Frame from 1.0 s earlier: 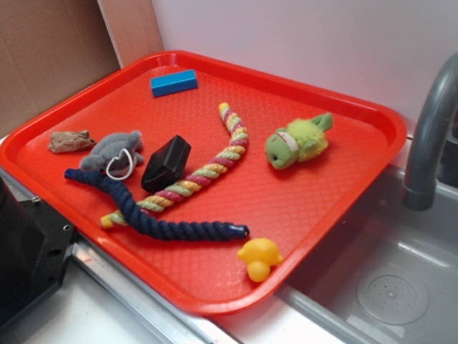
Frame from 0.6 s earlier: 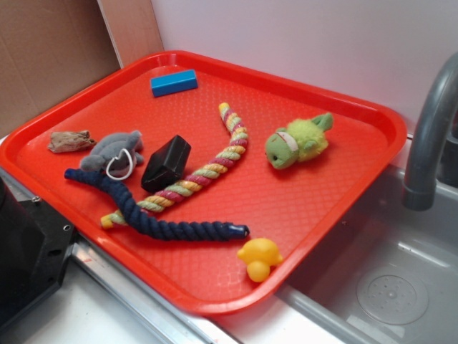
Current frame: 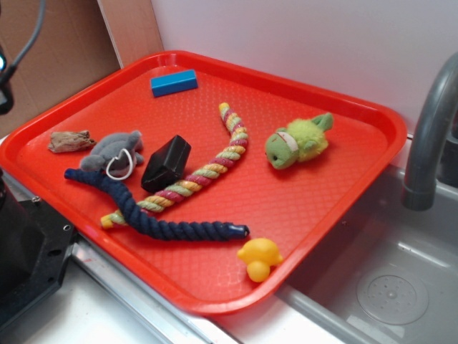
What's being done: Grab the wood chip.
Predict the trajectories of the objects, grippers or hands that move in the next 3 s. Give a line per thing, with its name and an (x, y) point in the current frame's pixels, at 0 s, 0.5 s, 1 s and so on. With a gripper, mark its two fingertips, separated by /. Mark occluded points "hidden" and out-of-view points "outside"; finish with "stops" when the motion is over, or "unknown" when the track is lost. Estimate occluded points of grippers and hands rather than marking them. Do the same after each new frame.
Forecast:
brown wood chip: (70, 142) (70, 142) (70, 142) (71, 142) (73, 142) (58, 138) (29, 98)
robot's right gripper: outside/(8, 100) outside (22, 110)/(25, 133) (51, 124)/(49, 151) (77, 139)/(73, 168) (75, 140)/(75, 155) (32, 99)/(38, 109)

